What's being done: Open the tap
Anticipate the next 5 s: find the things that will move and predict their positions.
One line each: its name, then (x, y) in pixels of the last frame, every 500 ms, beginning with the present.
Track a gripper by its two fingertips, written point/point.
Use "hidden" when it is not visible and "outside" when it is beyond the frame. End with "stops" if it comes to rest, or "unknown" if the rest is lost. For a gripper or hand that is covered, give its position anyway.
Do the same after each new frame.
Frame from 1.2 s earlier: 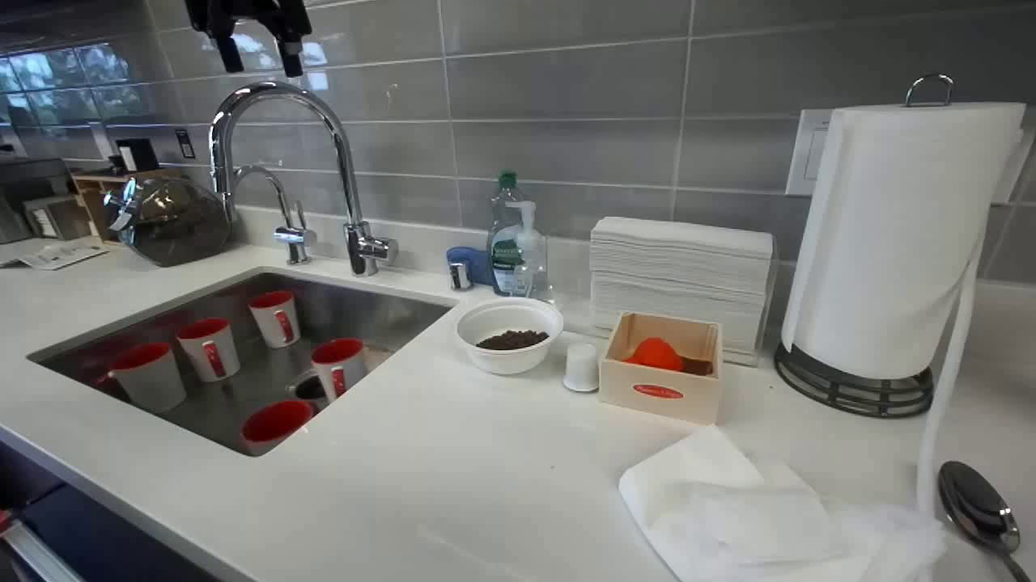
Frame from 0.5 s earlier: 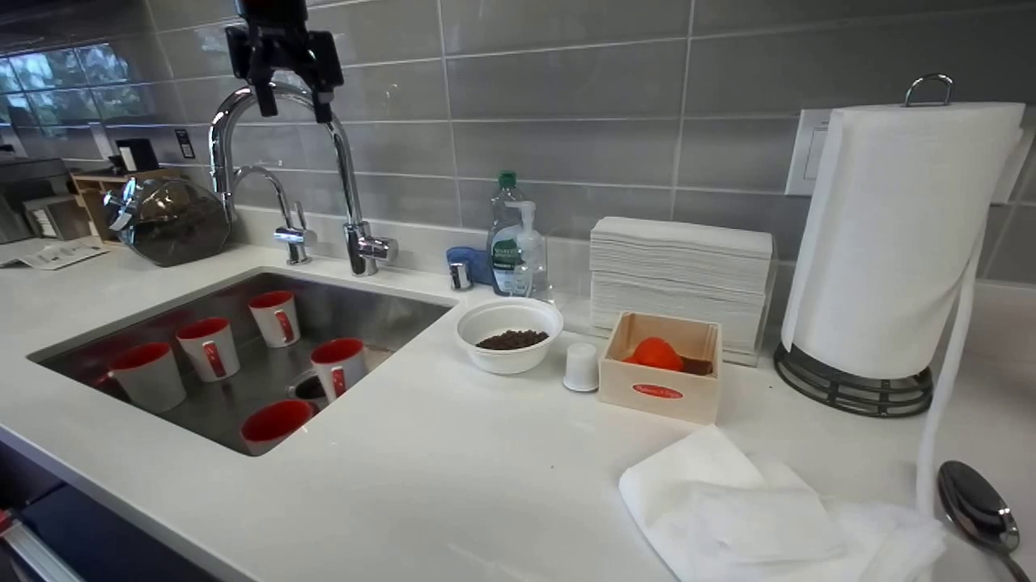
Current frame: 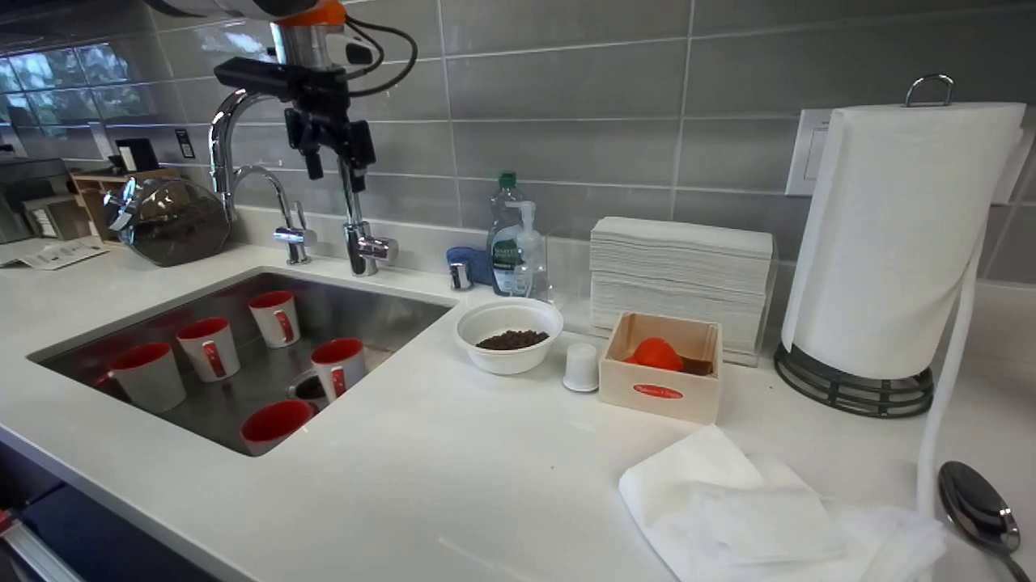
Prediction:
gripper: (360, 190)/(320, 179) (376, 220)/(342, 208) (383, 240)/(351, 227) (391, 250)/(360, 238) (398, 256)/(367, 244) (401, 258)/(372, 245) (413, 258)/(385, 246) (417, 254)/(390, 241) (423, 253)/(396, 241) (428, 255)/(402, 242) (432, 261)/(406, 248)

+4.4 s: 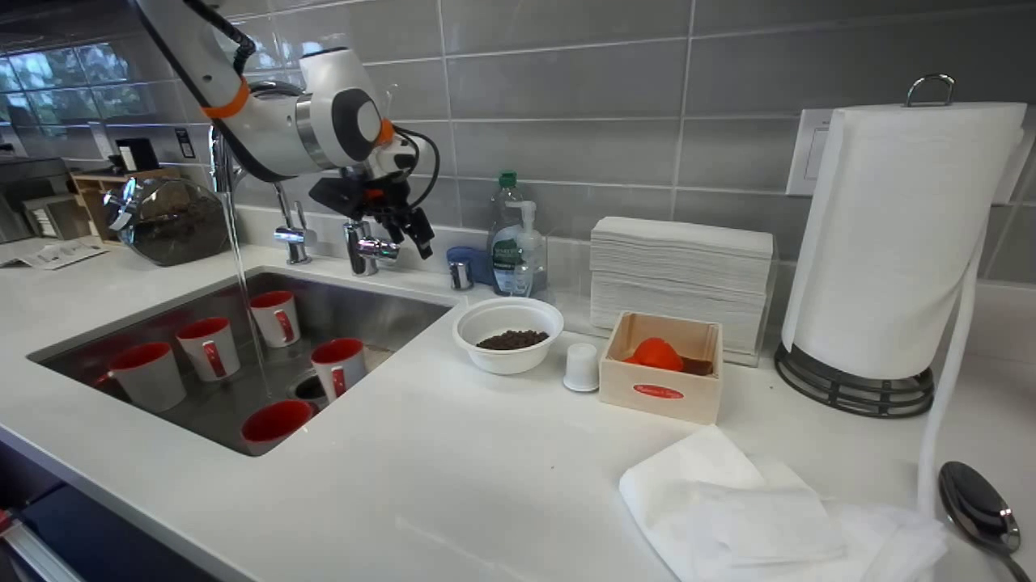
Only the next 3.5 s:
gripper: (427, 255)/(400, 242) (432, 260)/(406, 247) (433, 264)/(407, 251) (427, 267)/(401, 252) (419, 269)/(395, 252) (404, 267)/(377, 249) (401, 268)/(373, 251) (394, 264)/(366, 247)

